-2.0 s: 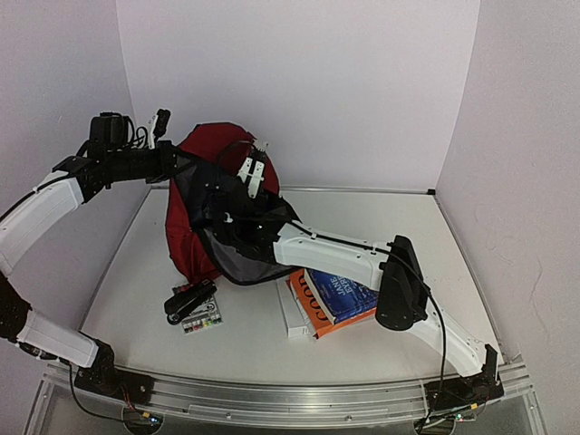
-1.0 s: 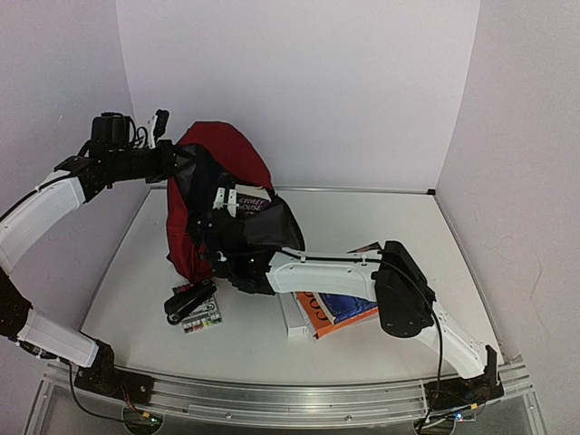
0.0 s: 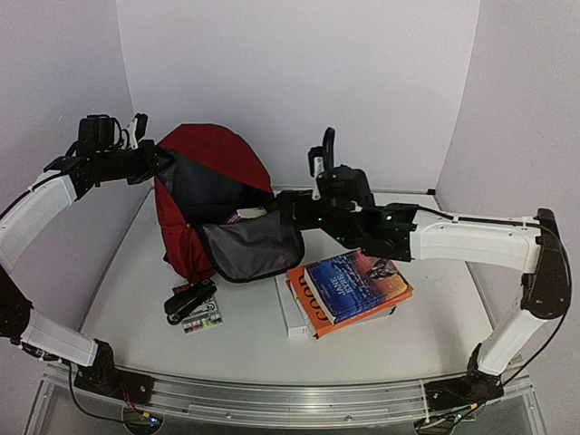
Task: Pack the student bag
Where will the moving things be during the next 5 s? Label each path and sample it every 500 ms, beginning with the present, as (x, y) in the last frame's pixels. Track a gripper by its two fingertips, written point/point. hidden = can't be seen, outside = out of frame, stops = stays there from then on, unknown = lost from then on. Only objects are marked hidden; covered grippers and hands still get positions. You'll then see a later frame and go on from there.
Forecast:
red backpack: (220, 206) (219, 205) (217, 202) (217, 152) (226, 200) (233, 205) (241, 212) (253, 224) (253, 224) (251, 221) (242, 213)
robot's left gripper: (173, 160)/(173, 160) (167, 160)/(167, 159) (167, 156)/(167, 156) (157, 101)/(157, 100) (178, 160)/(178, 160) (174, 157)/(182, 153) (163, 157)/(178, 153) (188, 179)/(202, 177) (207, 183)/(220, 191) (213, 177)/(216, 178) (188, 166)/(189, 166)
robot's right gripper: (280, 197)/(321, 194) (290, 212)/(320, 215) (283, 232)/(287, 232) (264, 102)/(265, 103) (289, 192)/(292, 192) (288, 184)/(309, 190) (310, 186)/(341, 191) (293, 205)/(324, 206) (259, 193)/(288, 195) (259, 184)/(290, 186) (349, 215)/(382, 226)

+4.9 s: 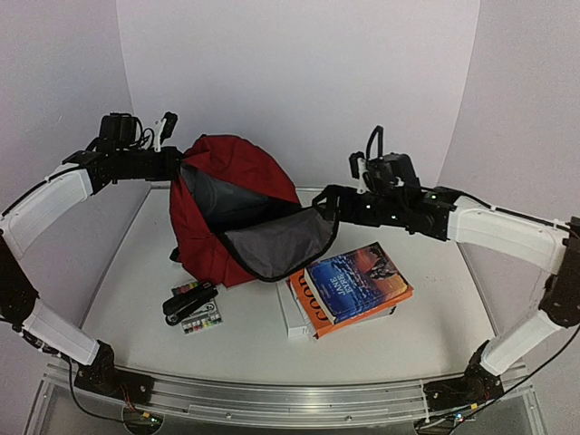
blue Jane Eyre book: (355, 282) (355, 282) (354, 282) (334, 285) (319, 290) (305, 294) (308, 291) (311, 284) (315, 281) (330, 273) (345, 265)
orange Good Morning book: (348, 292) (348, 292) (348, 292) (339, 292) (326, 297) (314, 301) (314, 297) (317, 291) (317, 289) (322, 287) (326, 286)
robot's left gripper: (193, 165)/(195, 165) (190, 171)/(191, 171) (190, 174)/(191, 174) stops
robot's right gripper: (316, 203)/(350, 209) (373, 260)/(404, 270) (377, 271)/(403, 277) (358, 282)/(377, 283) (337, 289)/(360, 287) (319, 289)/(352, 279) (264, 336)/(296, 305) (279, 328)/(312, 300) (278, 309)/(315, 286) (288, 299)/(325, 281) (309, 293)/(345, 280)

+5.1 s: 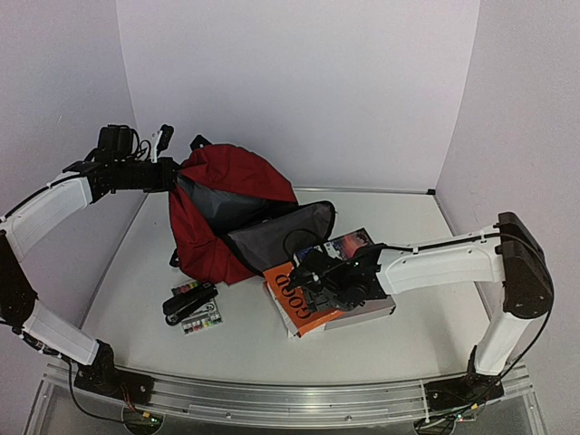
blue Jane Eyre book: (347, 264) (348, 264) (348, 264) (348, 263) (349, 255) (357, 223) (315, 212) (296, 209) (283, 205) (255, 213) (242, 221)
robot's left gripper: (190, 177)/(191, 176) (190, 177)/(191, 176) (190, 177)/(191, 176) (190, 177)/(191, 177) (190, 177)/(191, 176) (191, 174)/(192, 174) (193, 162)/(194, 162) stops
robot's right gripper: (314, 291)/(350, 279) (327, 265)/(367, 258) (375, 233)/(403, 243) (367, 251)/(383, 261) (372, 242)/(375, 246) (392, 202)/(396, 206) (347, 188)/(351, 194) (328, 200)/(332, 207) (311, 198)/(315, 205) (270, 208)/(275, 214) (245, 197)/(268, 213)

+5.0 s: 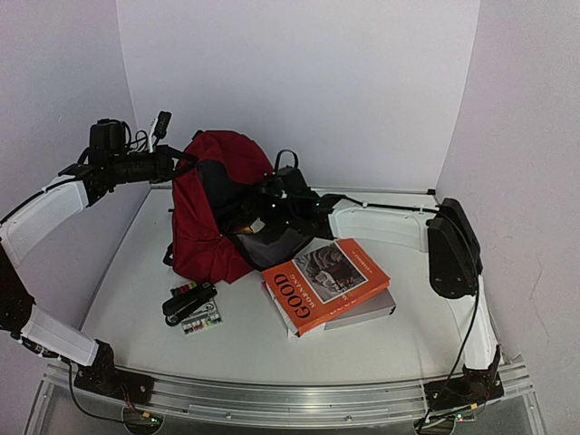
red backpack: (233, 209) (235, 210) (234, 210) (230, 208) (232, 207) (242, 207) (254, 211) (269, 218) (270, 218) (273, 218) (276, 218)
blue Jane Eyre book: (242, 220) (246, 230) (246, 230) (244, 229) (248, 229) (257, 229) (265, 231) (271, 234) (272, 235) (274, 235) (278, 236)
orange Good Morning book: (325, 285) (325, 285) (325, 285) (325, 285) (325, 285) (325, 285) (325, 285) (325, 285) (325, 285) (320, 288) (299, 299)
robot's left gripper: (197, 161)/(197, 161) (196, 163)/(196, 163) (196, 163)/(196, 163) (195, 163)/(196, 162) (185, 131)/(186, 131) (198, 160)/(198, 160) (194, 162)/(207, 154) (168, 213)/(182, 201) (216, 297)/(233, 282) (236, 306)/(253, 291) (240, 310)/(258, 293)
robot's right gripper: (245, 197)/(268, 213) (283, 169)/(315, 189) (276, 225)/(299, 238) (282, 243)/(282, 243) (277, 151)/(278, 151) (295, 204)/(296, 205) (292, 180)/(321, 193) (363, 185)/(391, 201) (371, 255)/(390, 262) (363, 272)/(379, 277) (343, 287)/(357, 289)

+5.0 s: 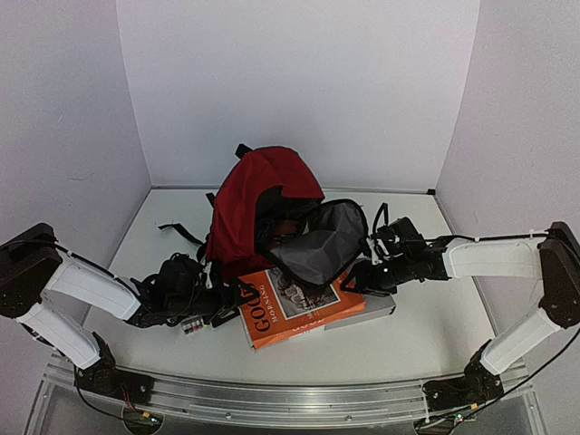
red backpack: (276, 218) (279, 222) (281, 226) (284, 233) (289, 244) (295, 256) stops
orange Good Morning book: (299, 299) (294, 296) (289, 293) (289, 275) (295, 233) (302, 191) (307, 188) (337, 170) (387, 166) (408, 175) (409, 180)
robot's left gripper: (240, 310)/(258, 293) (246, 314)/(259, 301) (250, 299)/(253, 295) (232, 281)/(233, 280) (241, 216)/(241, 215) (237, 183)/(237, 182) (241, 184)/(240, 183) (237, 196)/(248, 186) (308, 237)/(336, 251) (335, 258)/(366, 288) (330, 256)/(344, 272)
robot's right gripper: (343, 287)/(357, 289) (338, 286)/(351, 289) (338, 284)/(354, 289) (355, 247)/(373, 255) (369, 195)/(392, 212) (365, 190)/(372, 209) (363, 185)/(362, 194) (361, 178)/(363, 181) (410, 157)/(417, 160) (425, 175)/(431, 178) (428, 178)/(434, 181)

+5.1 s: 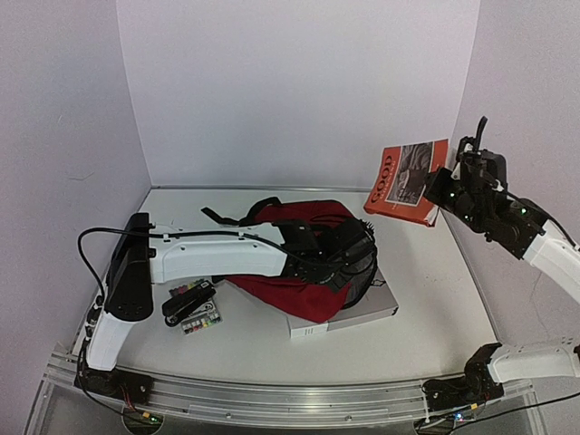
red backpack: (295, 257) (281, 243) (270, 225) (269, 224) (268, 226) (270, 227) (273, 225) (264, 218) (254, 212) stops
orange Good Morning book: (409, 181) (397, 178) (368, 213) (350, 228) (333, 228) (315, 230) (291, 229) (278, 227) stops
robot's left gripper: (329, 258)/(338, 268) (292, 210)/(293, 211) (253, 169)/(254, 170) (248, 167)/(250, 168) (247, 172)/(249, 172) (250, 173)/(252, 174) (263, 169)/(264, 169) (263, 152)/(264, 152) (249, 163)/(250, 162) (232, 164)/(233, 164) (231, 165)/(232, 164)
robot's right gripper: (429, 177)/(434, 181) (425, 172)/(430, 176) (412, 202)/(414, 206) (391, 242)/(393, 247) (370, 225)/(372, 231) (352, 224)/(354, 230) (312, 222)/(314, 227) (280, 214)/(282, 219) (279, 222)/(293, 238) (301, 193)/(326, 211) (285, 235)/(299, 243)

